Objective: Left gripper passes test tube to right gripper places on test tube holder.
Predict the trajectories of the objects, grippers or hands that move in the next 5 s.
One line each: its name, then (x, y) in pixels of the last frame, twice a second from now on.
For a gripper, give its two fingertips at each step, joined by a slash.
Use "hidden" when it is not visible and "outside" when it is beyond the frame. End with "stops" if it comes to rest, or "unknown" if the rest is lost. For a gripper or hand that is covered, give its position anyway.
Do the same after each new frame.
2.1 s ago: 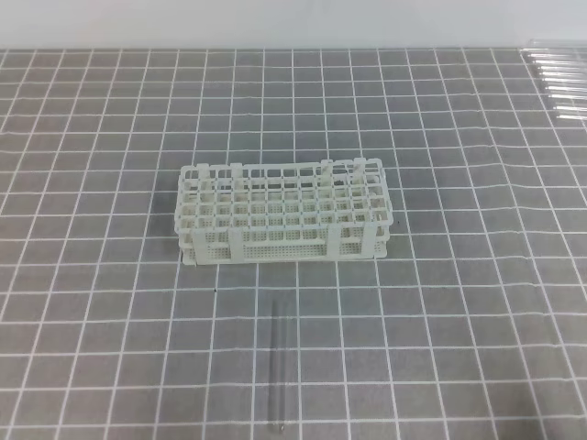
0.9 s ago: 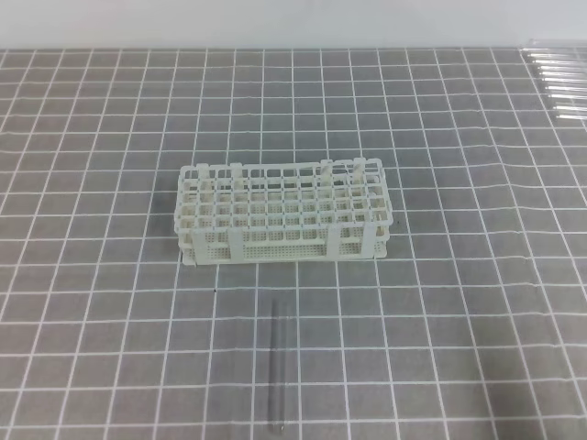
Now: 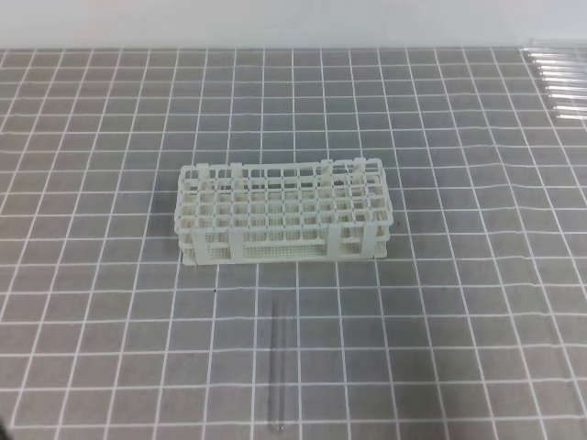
clear glass test tube: (279, 362) (279, 362) (279, 362) (279, 362) (279, 362) (279, 362) (279, 362) (279, 362) (280, 361) (280, 361) (263, 355)
left gripper: outside (81, 377)/(74, 336) (227, 360)/(231, 336) (317, 377)/(338, 355) (288, 380)/(341, 364) (258, 367)/(333, 364) (250, 367)/(326, 374) (239, 373)/(301, 394) (250, 381)/(293, 398) (263, 391)/(281, 399) (249, 388)/(259, 393)

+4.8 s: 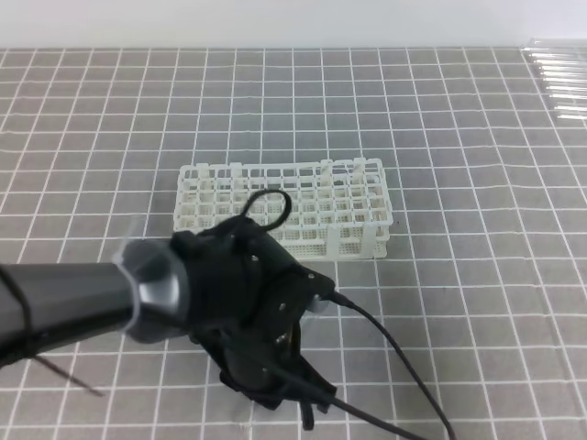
clear glass test tube: (276, 363) (243, 342) (211, 321) (209, 299) (229, 273) (237, 260) (236, 258) (232, 251) (226, 255) stops
left gripper: (257, 392)/(273, 401) (238, 382)/(238, 379) (218, 372)/(203, 357) (226, 352)/(204, 334) (249, 322)/(227, 304) (258, 307)/(236, 289) (256, 305)/(235, 286) (255, 296)/(233, 278) (248, 303)/(227, 285) (242, 315)/(221, 296) (242, 313)/(222, 294)
right gripper: outside outside (520, 330)/(523, 310) (413, 315)/(417, 297) (310, 283)/(318, 265) (271, 259)/(292, 231) (248, 244)/(289, 201) (225, 221)/(278, 177) (198, 209)/(252, 171) (180, 209)/(231, 173) (177, 206)/(222, 173)

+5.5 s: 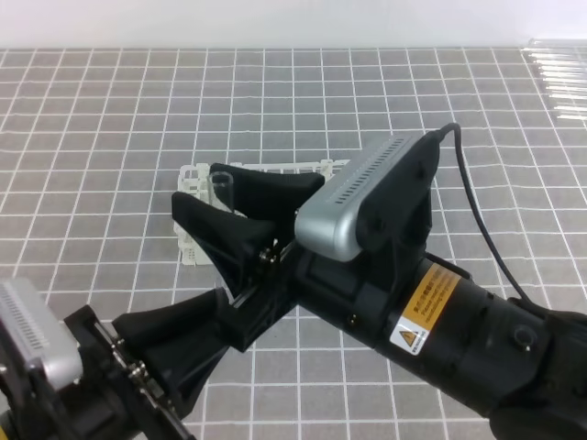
clear glass test tube: (225, 256) (230, 260) (234, 261) (238, 265) (248, 269) (264, 275) (268, 279) (268, 283) (259, 266) (209, 196) (181, 156)
left gripper: (243, 312)/(223, 293) (242, 318)/(223, 300) (243, 321)/(225, 302) (247, 331)/(219, 292) (213, 348)/(184, 305) (123, 374)/(105, 350) (106, 398)/(91, 379) (108, 420)/(93, 404) (109, 431)/(94, 416) stops
right gripper: (175, 203)/(214, 173) (180, 218)/(214, 193) (183, 219)/(207, 200) (191, 225)/(212, 207) (202, 231)/(220, 214) (216, 239)/(234, 221) (218, 243)/(236, 224) (218, 247)/(236, 228) (208, 228)/(226, 209) (163, 152)/(182, 138) (141, 108)/(160, 97)

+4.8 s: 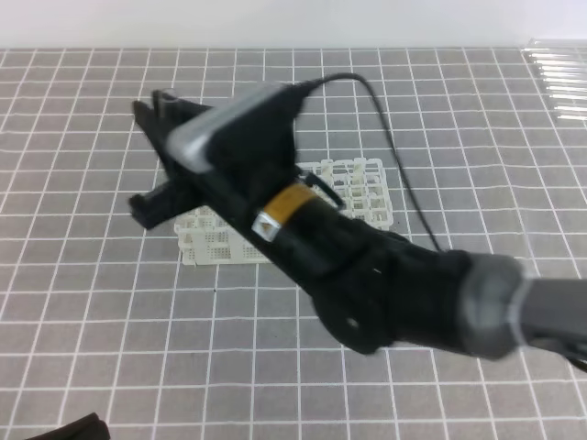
clear glass test tube: (179, 154) (185, 159) (182, 170) (179, 173) (179, 178) (180, 174) (183, 172) (182, 172) (180, 173) (183, 174) (185, 185)
right gripper: (136, 107)/(156, 95) (149, 110)/(166, 100) (145, 128)/(162, 117) (140, 130)/(157, 120) (140, 135)/(157, 125) (141, 131)/(158, 121) (145, 129)/(161, 119) (144, 130)/(160, 120) (143, 131)/(159, 121) (147, 131)/(163, 122) (147, 135)/(165, 125)

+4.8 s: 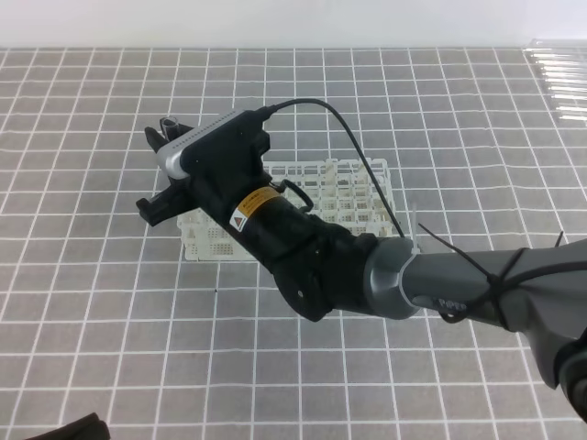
clear glass test tube: (183, 174) (187, 202) stops
right gripper: (148, 131)/(163, 122) (147, 141)/(168, 129) (141, 139)/(163, 125) (247, 151)/(262, 136) (358, 178)/(367, 162) (477, 228)/(483, 211) (548, 258)/(553, 241) outside outside outside outside

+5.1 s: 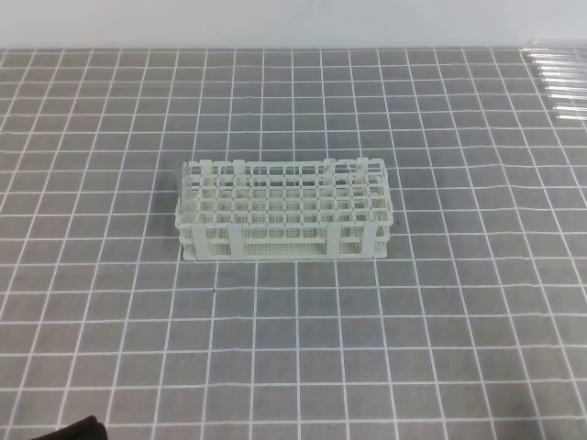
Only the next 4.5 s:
left gripper: (106, 433)/(93, 419) (103, 420)/(90, 405) (29, 368)/(24, 354) outside outside outside outside outside outside outside

